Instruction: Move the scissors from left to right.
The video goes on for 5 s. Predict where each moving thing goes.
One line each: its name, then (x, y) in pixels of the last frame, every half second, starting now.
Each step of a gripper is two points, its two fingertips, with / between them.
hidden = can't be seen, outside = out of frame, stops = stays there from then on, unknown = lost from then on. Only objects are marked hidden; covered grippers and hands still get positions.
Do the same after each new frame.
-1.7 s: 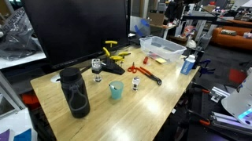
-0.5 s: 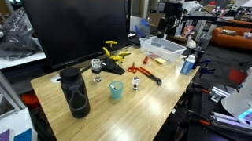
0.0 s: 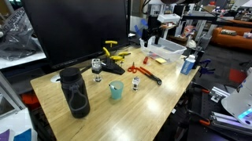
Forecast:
gripper: (155, 44)/(146, 46) (155, 44)/(146, 47) (151, 57)/(140, 58) (146, 60)/(134, 59) (142, 63)/(131, 62) (141, 66)/(130, 65) (142, 67)/(131, 66) (144, 69)/(133, 69) (147, 70)/(136, 70) stops

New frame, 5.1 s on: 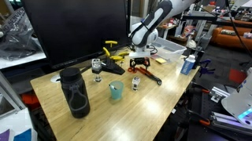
red-handled scissors: (132, 69) (133, 70) (132, 70) (132, 70) (132, 70) (132, 70) (135, 70) (137, 63) (143, 62) (155, 65) (163, 71)
gripper: (146, 71)/(135, 71) (147, 72)/(136, 73) (146, 72)/(135, 74) (145, 72)/(134, 74) (140, 73)/(134, 74) (135, 74)/(134, 74) (140, 72)/(139, 72) (142, 66)/(141, 66) (147, 64)/(146, 64) (161, 66)/(160, 66) (170, 72)/(169, 72)

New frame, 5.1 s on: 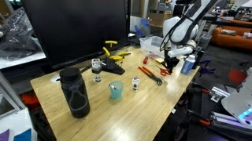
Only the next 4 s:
red-handled scissors: (164, 71) (164, 73) (164, 75) stops
gripper: (170, 72)/(169, 73) (170, 75)/(167, 76) (169, 71)/(161, 73) stops

